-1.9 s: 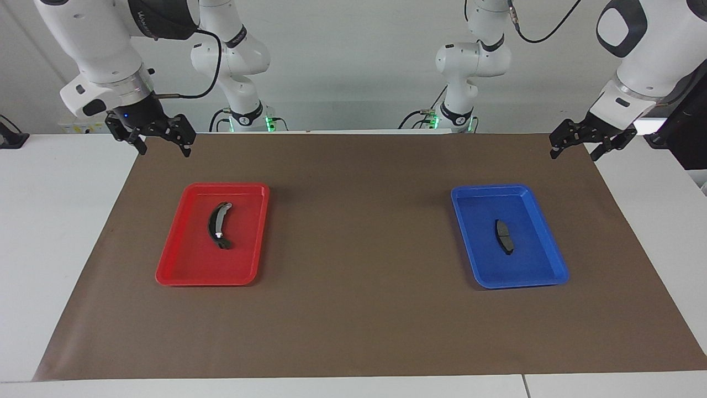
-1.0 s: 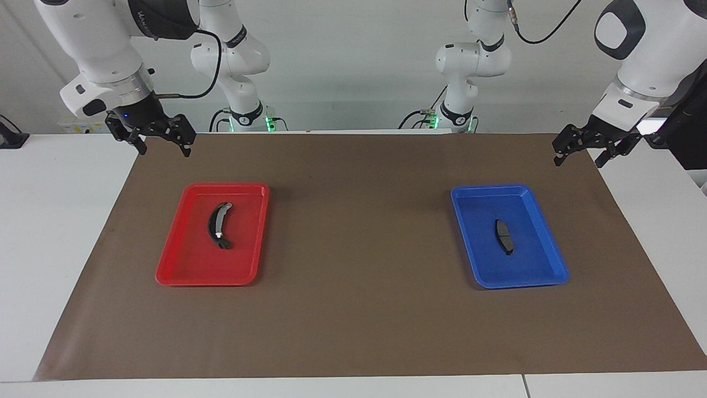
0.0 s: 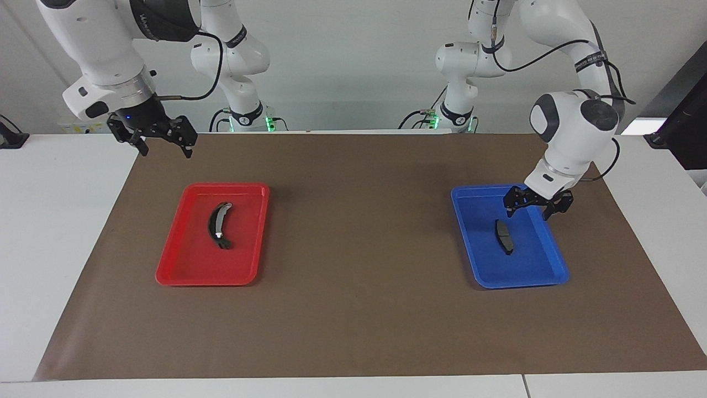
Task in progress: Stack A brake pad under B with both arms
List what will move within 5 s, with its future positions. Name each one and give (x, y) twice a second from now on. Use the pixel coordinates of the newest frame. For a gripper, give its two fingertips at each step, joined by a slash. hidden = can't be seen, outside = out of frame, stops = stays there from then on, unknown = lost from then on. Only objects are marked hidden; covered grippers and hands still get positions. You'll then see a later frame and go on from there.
flat dark brake pad: (504, 235) (504, 235) (504, 236) (505, 236) (512, 232) (473, 233) (411, 239) (389, 242) (381, 242) stops
curved grey brake shoe: (220, 224) (220, 224) (220, 224) (220, 224) (220, 224) (220, 224) (218, 224) (215, 224) (217, 225) (248, 224) (309, 224)
robot's left gripper: (512, 215)/(545, 217) (496, 229)/(525, 231) (496, 234)/(519, 235) (500, 237)/(514, 238) (507, 231)/(519, 232) (472, 231)/(484, 232) (404, 238)/(416, 238) (372, 244)/(384, 244) (374, 241)/(386, 240) (413, 229)/(433, 228) (490, 213)/(522, 210)
robot's right gripper: (146, 153)/(186, 155) (168, 176)/(207, 177) (197, 214)/(230, 213) (198, 224)/(229, 222) (201, 229)/(231, 227) (205, 230)/(228, 228) (208, 230)/(221, 228) (202, 229)/(216, 228) (204, 229)/(219, 228) (229, 229)/(244, 228) (297, 223)/(311, 222)

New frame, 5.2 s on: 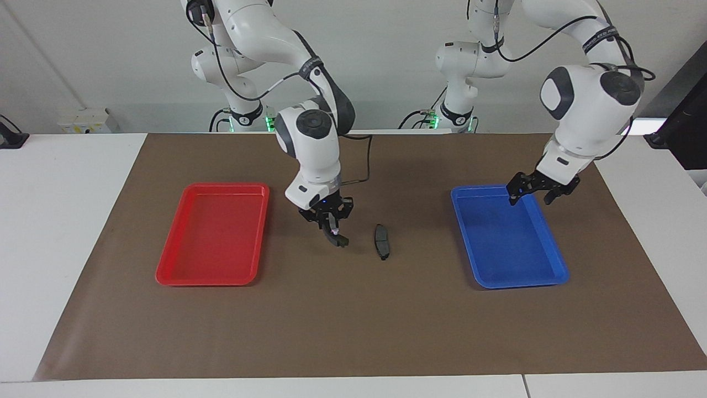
curved grey brake shoe: (335, 224) (367, 232) (379, 234) (382, 236) stops
robot's left gripper: (517, 201)/(550, 200) (557, 168)/(592, 167) (573, 159)/(610, 158) (572, 160)/(609, 159) (566, 161)/(602, 161) (558, 154)/(595, 154) (558, 144)/(595, 145) stops
robot's right gripper: (322, 228)/(336, 227) (354, 236)/(368, 235) (367, 237)/(380, 236) (369, 242)/(382, 240) (372, 244)/(385, 242) (367, 243)/(381, 242) (368, 244)/(381, 243) (368, 245)/(381, 243) (364, 244)/(388, 241) (342, 244)/(374, 242) (240, 234)/(275, 239)

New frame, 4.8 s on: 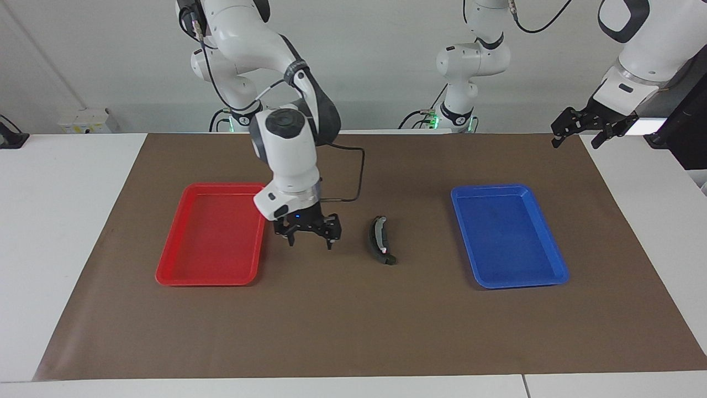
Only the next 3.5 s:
robot's right gripper: (293, 244)/(327, 247) (193, 214)/(230, 220) (153, 177)/(191, 182) (151, 152)/(192, 155) (152, 153)/(192, 155) (149, 146)/(191, 146) stops

